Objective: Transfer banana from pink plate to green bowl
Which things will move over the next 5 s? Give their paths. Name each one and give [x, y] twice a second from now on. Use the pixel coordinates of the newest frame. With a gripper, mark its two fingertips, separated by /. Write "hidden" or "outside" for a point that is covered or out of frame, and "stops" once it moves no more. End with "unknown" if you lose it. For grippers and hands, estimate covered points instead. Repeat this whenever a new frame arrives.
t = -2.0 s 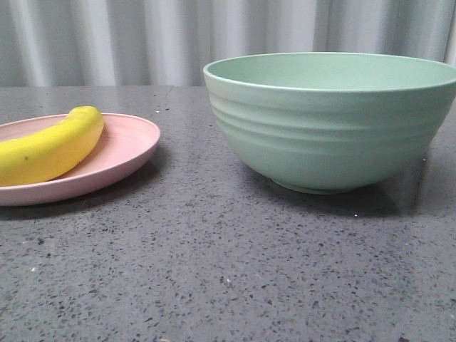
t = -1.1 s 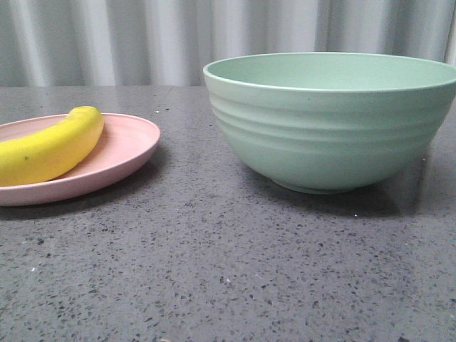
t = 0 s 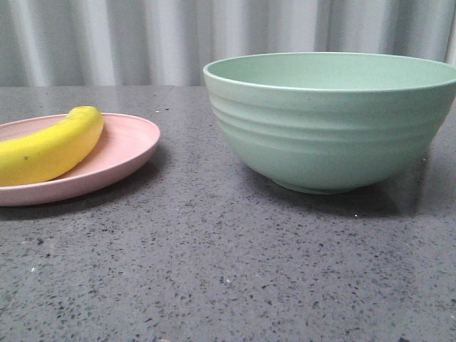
yellow banana: [43, 150] [43, 150] [43, 150] [43, 150] [43, 150] [43, 150] [43, 150] [41, 149] [37, 149] [50, 117] [88, 40]
left black gripper: outside outside outside outside outside outside outside [54, 149]/[21, 135] [58, 161]/[28, 143] [87, 135]/[59, 116] [152, 50]/[126, 37]

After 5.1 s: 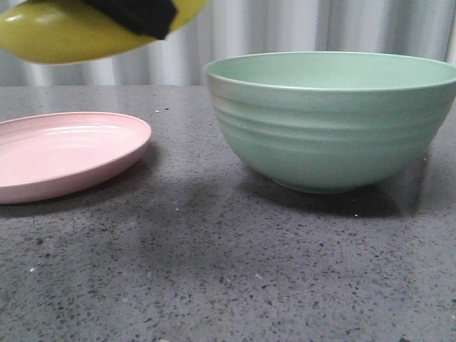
yellow banana: [96, 25] [182, 43] [194, 60] [219, 59] [297, 36] [361, 66] [380, 76] [383, 96] stops
left black gripper: [165, 33]/[139, 21] [266, 54]/[232, 39] [271, 48]/[236, 35] [275, 43]/[239, 32] outside outside outside outside [71, 32]/[46, 28] outside outside

